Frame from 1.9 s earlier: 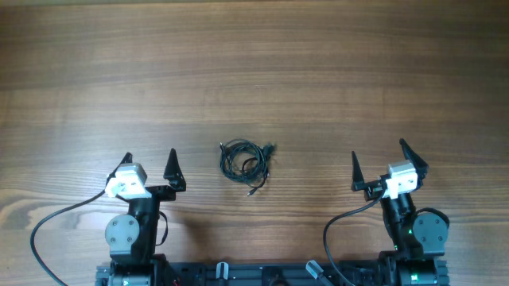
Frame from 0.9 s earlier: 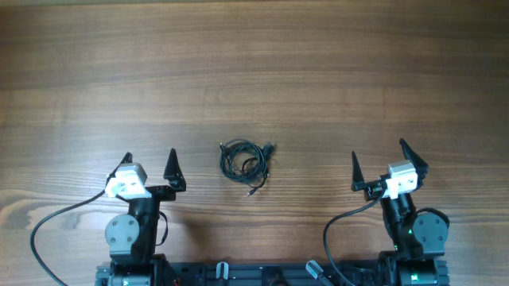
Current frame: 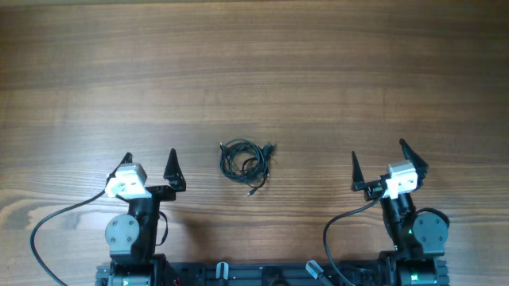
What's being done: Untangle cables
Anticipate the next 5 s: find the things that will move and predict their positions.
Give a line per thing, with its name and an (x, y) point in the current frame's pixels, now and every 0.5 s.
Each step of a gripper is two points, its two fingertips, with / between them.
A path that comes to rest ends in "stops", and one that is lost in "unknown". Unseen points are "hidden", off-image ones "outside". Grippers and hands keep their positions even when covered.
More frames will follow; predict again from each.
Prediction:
robot's left gripper: (131, 153)/(172, 150) (131, 153)/(172, 150) (131, 153)/(172, 150) (133, 158)/(173, 154) (150, 157)/(188, 155) (177, 142)/(217, 143) (193, 150)/(230, 150) (200, 161)/(236, 157) (197, 173)/(233, 165) (209, 178)/(244, 174) (207, 173)/(243, 167)

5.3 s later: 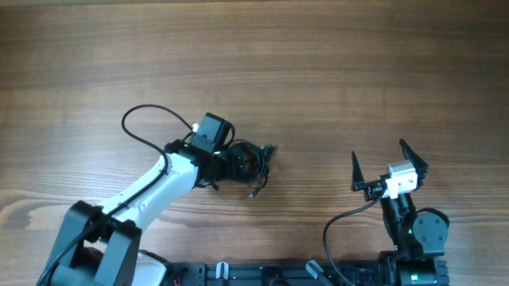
black tangled cable bundle: (249, 164) (249, 164) (249, 166) (249, 168) (251, 169) (251, 176) (259, 165) (278, 148) (289, 143) (299, 121) (311, 90)
robot's left gripper: (208, 173)/(240, 167) (209, 174)/(235, 168) (191, 180)/(227, 173) (202, 168)/(238, 169) (208, 172)/(236, 174) (223, 174)/(223, 174) (228, 165)/(229, 165) (262, 132)/(262, 132) (268, 136)/(268, 136) (280, 105)/(281, 105) (286, 85)/(286, 85)
robot's right gripper: (354, 152)/(399, 140) (354, 152)/(399, 140) (354, 152)/(399, 140) (354, 152)/(399, 140) (354, 152)/(399, 140) (354, 152)/(399, 140) (354, 152)/(399, 140) (354, 152)/(399, 140) (351, 151)/(392, 142) (356, 145)/(391, 142) (346, 131)/(366, 124)

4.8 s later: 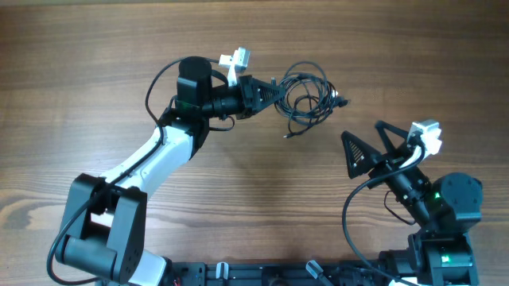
black tangled cable bundle: (309, 98) (315, 77) (339, 91) (353, 100) (355, 105) (367, 114) (359, 106) (342, 94) (350, 99) (349, 100) (343, 91)
robot's left gripper: (284, 93)/(284, 92) (289, 77)/(289, 77) (317, 91)/(317, 91) (324, 98)/(324, 98) (325, 101)/(325, 101) (341, 111)/(341, 111) (333, 100)/(333, 100) (313, 84)/(313, 84) (326, 94)/(326, 94) (332, 94)/(332, 94) (335, 91)/(335, 90)
robot's right gripper: (344, 133)/(375, 122) (348, 129)/(362, 127) (347, 125)/(357, 125) (350, 122)/(360, 123) (357, 120)/(370, 123) (355, 122)/(371, 125) (364, 124)/(394, 137) (339, 136)/(372, 129) (341, 127)/(362, 128) (330, 124)/(348, 122) (322, 130)/(338, 125)

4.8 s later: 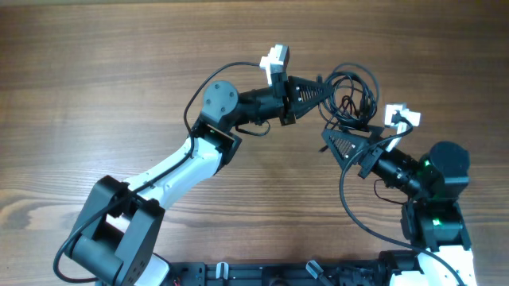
black tangled cable bundle: (350, 99) (332, 78) (323, 65) (339, 67) (351, 72) (342, 68) (327, 61) (310, 76) (298, 124) (288, 141) (297, 133)
robot's left gripper: (332, 91)/(332, 91) (327, 84)/(327, 84) (296, 56)/(296, 56) (315, 65)/(315, 65) (332, 73)/(332, 73) (324, 65)/(324, 65) (311, 56)/(311, 56) (293, 60)/(293, 60) (294, 105)/(294, 105) (265, 132)/(265, 132) (299, 109)/(299, 110)
robot's right gripper: (324, 131)/(341, 124) (321, 129)/(338, 123) (334, 108)/(332, 122) (333, 107)/(324, 126) (327, 108)/(322, 125) (315, 110)/(318, 126) (313, 117)/(323, 129) (314, 116)/(327, 123) (334, 120)/(363, 119) (338, 126)/(372, 121) (340, 131)/(379, 115)

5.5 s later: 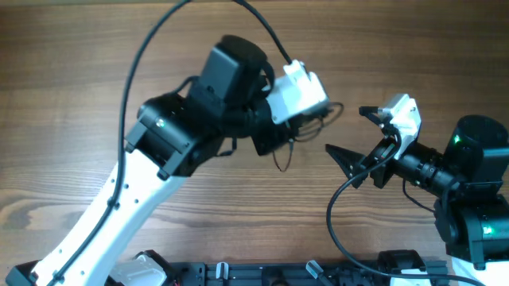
black tangled cable bundle: (306, 126) (326, 124) (347, 123) (348, 111) (349, 100) (343, 101) (346, 101) (350, 96) (347, 94) (344, 95) (338, 93)
robot's left gripper: (306, 117)/(306, 117) (333, 137)/(333, 137) (300, 79)/(339, 119) (274, 81)/(325, 97) (280, 95)/(325, 123) (244, 74)/(293, 92) (262, 82)/(307, 102) (267, 88)/(312, 109) (273, 84)/(317, 106) (259, 76)/(306, 94) (224, 82)/(272, 73)
robot's right gripper: (327, 146)/(359, 110) (338, 135)/(339, 135) (368, 107)/(368, 107) (364, 96)/(364, 96) (368, 87)/(369, 86) (361, 86)/(362, 85) (363, 83)/(363, 83) (367, 78)/(368, 78) (363, 74)/(363, 74) (359, 77)/(359, 77) (358, 78)/(358, 78)

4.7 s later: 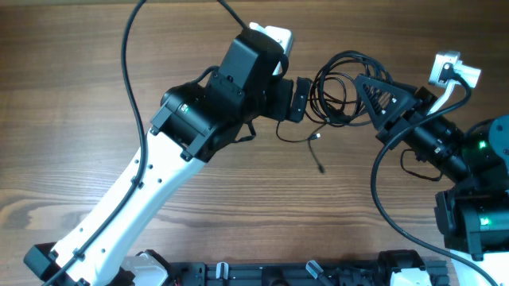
black tangled cable bundle: (344, 95) (338, 92) (345, 93) (340, 100) (335, 106) (329, 112) (326, 112) (330, 101) (341, 98) (333, 104) (321, 123)
robot's left gripper: (258, 76)/(305, 88) (217, 82)/(262, 64) (222, 89)/(248, 50) (249, 91)/(288, 97) (296, 109)/(302, 136) (300, 124)/(300, 124) (287, 88)/(287, 88) (247, 63)/(247, 63) (214, 84)/(250, 67) (263, 89)/(291, 113) (277, 97)/(300, 131)
robot's right gripper: (358, 78)/(358, 78) (358, 82)/(358, 82) (367, 77)/(367, 77) (363, 85)/(363, 84) (343, 102)/(343, 102) (339, 104)/(339, 103) (341, 96)/(342, 96) (354, 84)/(355, 84) (356, 80)/(357, 80) (341, 89)/(341, 89) (330, 112)/(330, 111)

